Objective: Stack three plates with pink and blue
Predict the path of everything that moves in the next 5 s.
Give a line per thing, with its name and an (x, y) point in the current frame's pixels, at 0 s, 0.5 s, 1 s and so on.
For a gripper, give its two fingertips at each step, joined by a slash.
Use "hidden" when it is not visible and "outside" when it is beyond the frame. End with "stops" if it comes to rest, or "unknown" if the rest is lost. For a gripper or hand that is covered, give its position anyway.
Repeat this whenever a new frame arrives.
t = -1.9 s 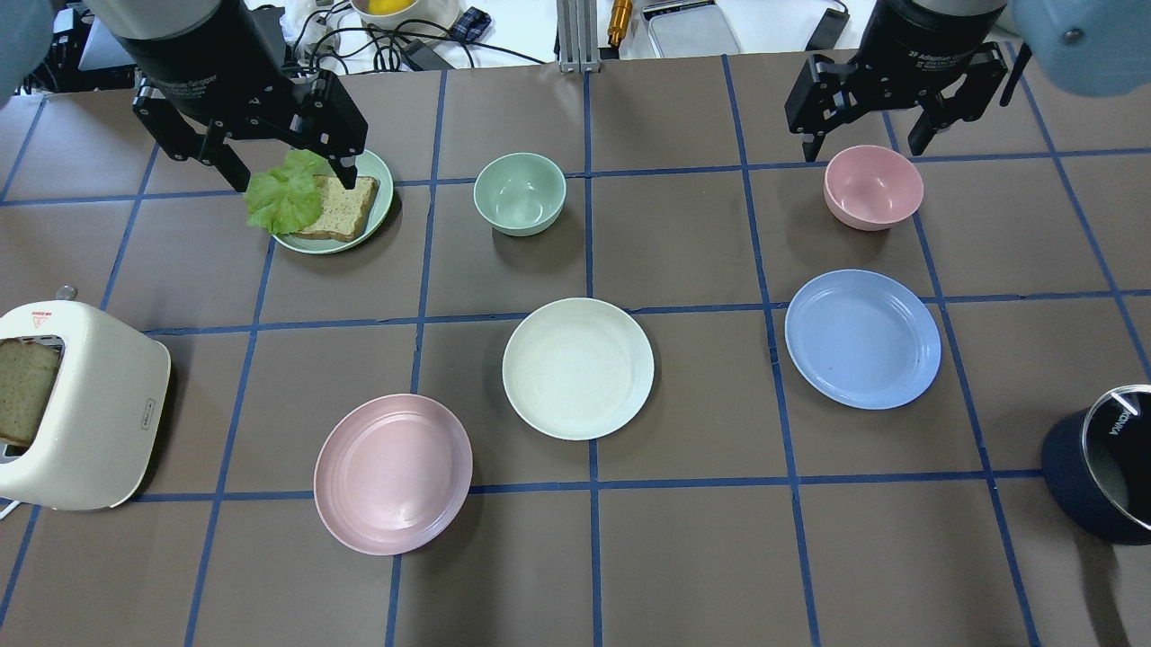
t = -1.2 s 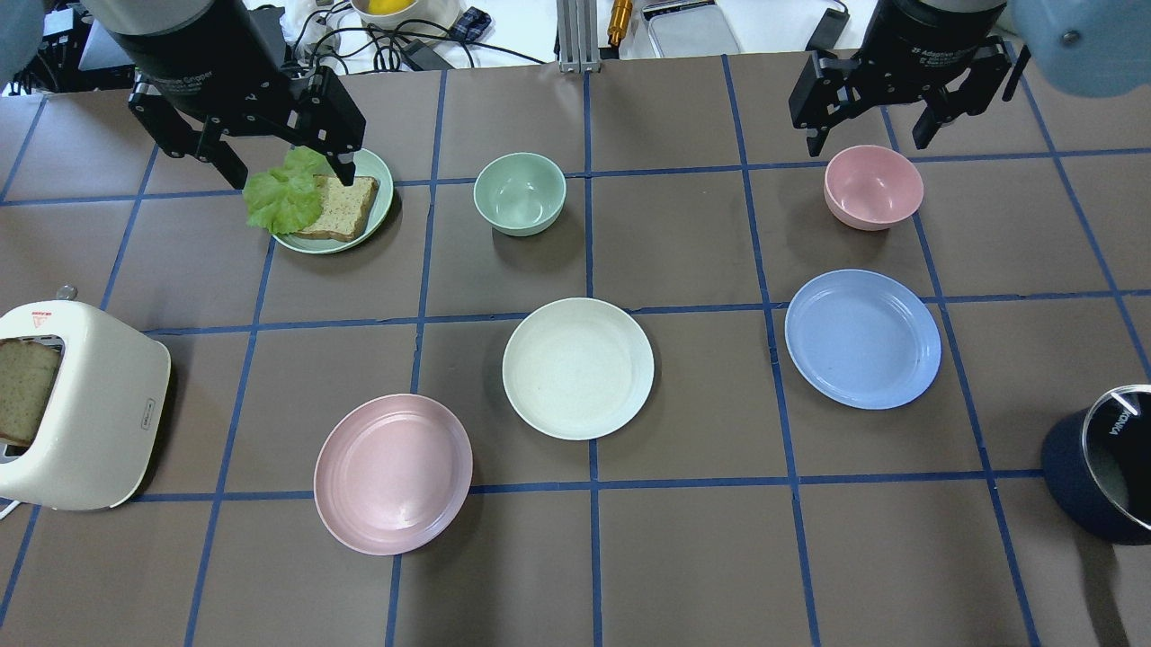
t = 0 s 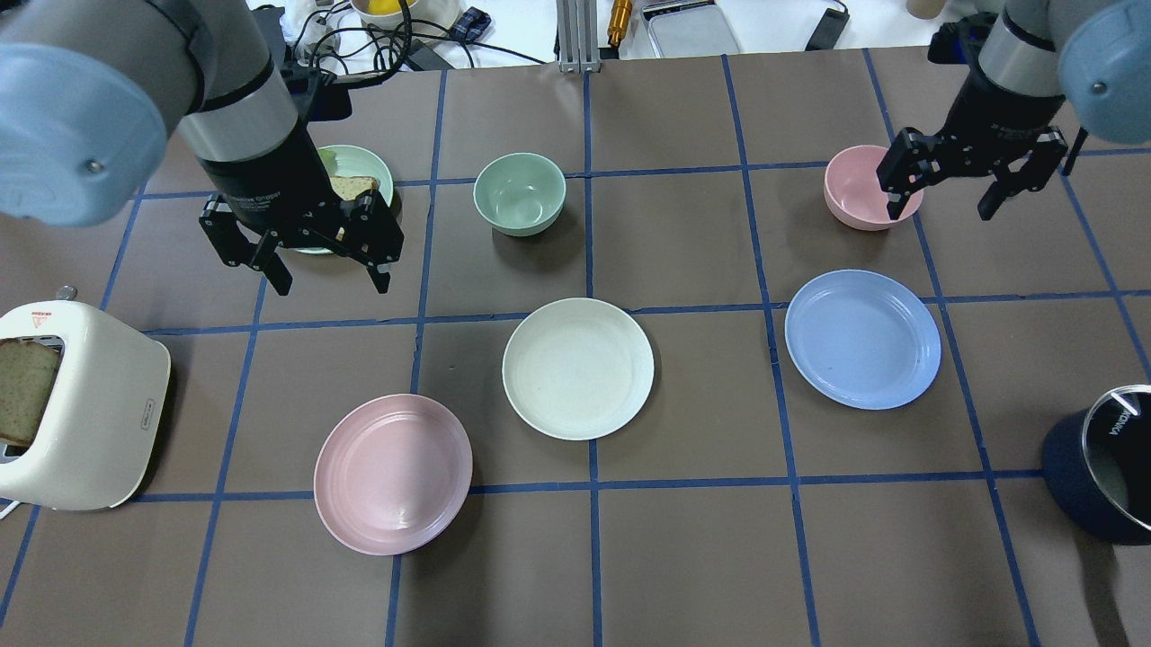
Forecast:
pink plate: (392, 473) (392, 473) (392, 473) (392, 473) (392, 473) (392, 473) (392, 473) (386, 457) (396, 418) (434, 377) (492, 366)
blue plate: (861, 338) (861, 338) (861, 338) (861, 338) (861, 338) (861, 338) (861, 338) (855, 340) (850, 341) (846, 340) (837, 335)
robot's left gripper: (289, 286)/(380, 283) (329, 338)/(410, 335) (374, 403)/(448, 398) (399, 442)/(468, 437) (417, 454)/(482, 450) (429, 458)/(486, 455) (444, 460)/(478, 459) (460, 454)/(464, 454) (465, 407)/(469, 406) (512, 342)/(515, 342) (579, 342)/(583, 342)
robot's right gripper: (892, 212)/(976, 213) (912, 290)/(988, 295) (893, 323)/(964, 327) (899, 332)/(968, 336) (907, 337)/(970, 344) (910, 343)/(951, 348) (917, 351)/(937, 353) (922, 351)/(927, 352) (921, 345)/(925, 345) (919, 342)/(923, 342) (904, 336)/(907, 337)

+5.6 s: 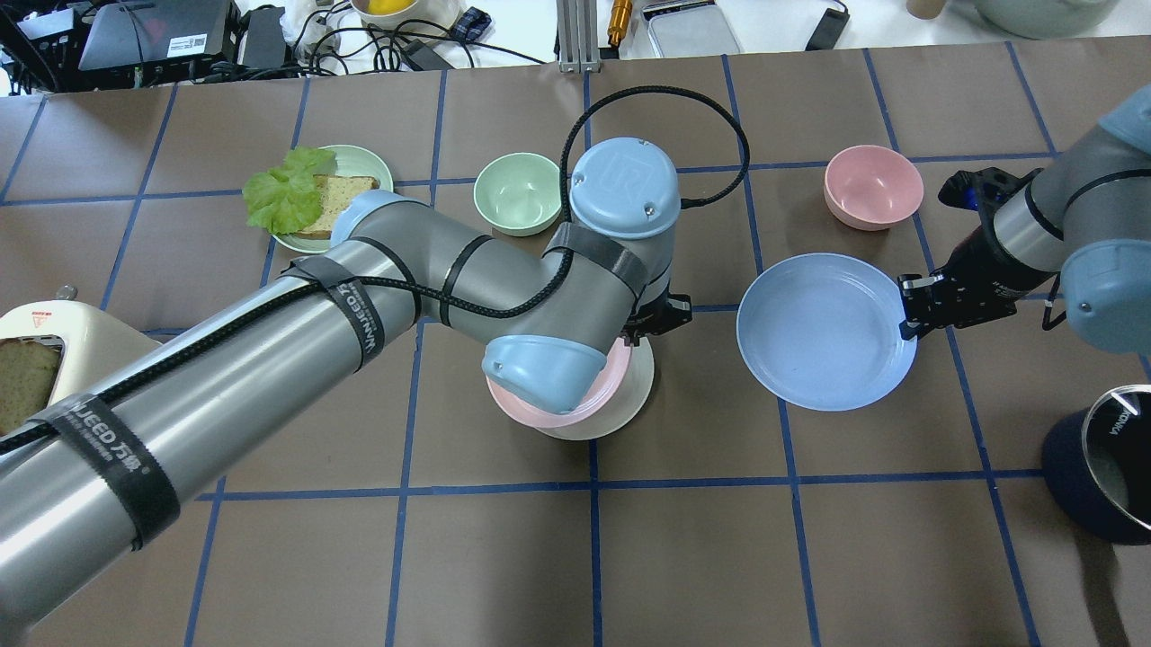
pink plate: (556, 354) (566, 361) (575, 367) stops
blue plate: (827, 331) (827, 332) (827, 333) (796, 340) (702, 355) (609, 359) (553, 366) (552, 370) (554, 368) (559, 359) (563, 350)
robot's left gripper: (626, 337)/(629, 337) (634, 346)/(638, 346) (613, 318)/(661, 317) (528, 270)/(606, 269) (411, 255)/(497, 255) (346, 236)/(438, 231) (326, 227)/(417, 218) (327, 223)/(418, 214) (324, 222)/(415, 213) stops
robot's right gripper: (904, 332)/(908, 333) (904, 333)/(908, 333) (904, 334)/(908, 335) (876, 342)/(879, 343) (782, 367)/(785, 368) (662, 375)/(665, 376) (629, 372)/(633, 373) (629, 376)/(632, 377) (630, 367)/(633, 367) (629, 349)/(632, 349) (636, 344)/(639, 344)

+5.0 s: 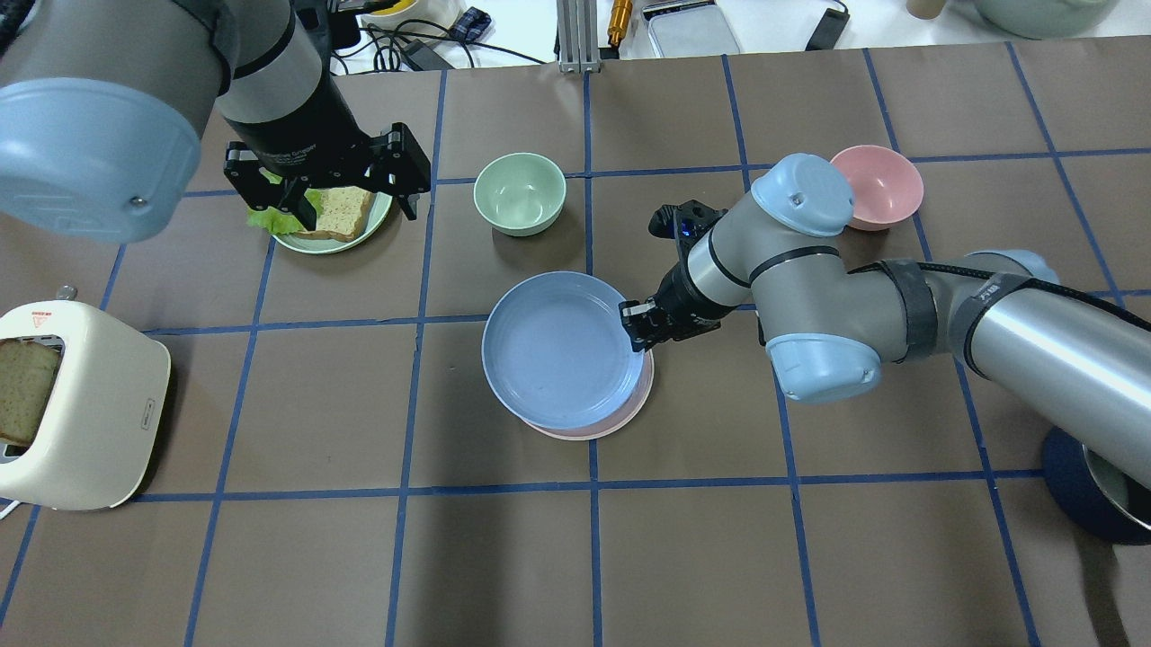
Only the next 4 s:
robot's right gripper: (636, 344)/(639, 344) (641, 338)/(644, 338) (634, 340)/(658, 341) (646, 309)/(708, 308) (772, 281)/(850, 279) (823, 249)/(916, 248) (805, 237)/(902, 231) (804, 224)/(900, 218) (805, 216)/(900, 210)

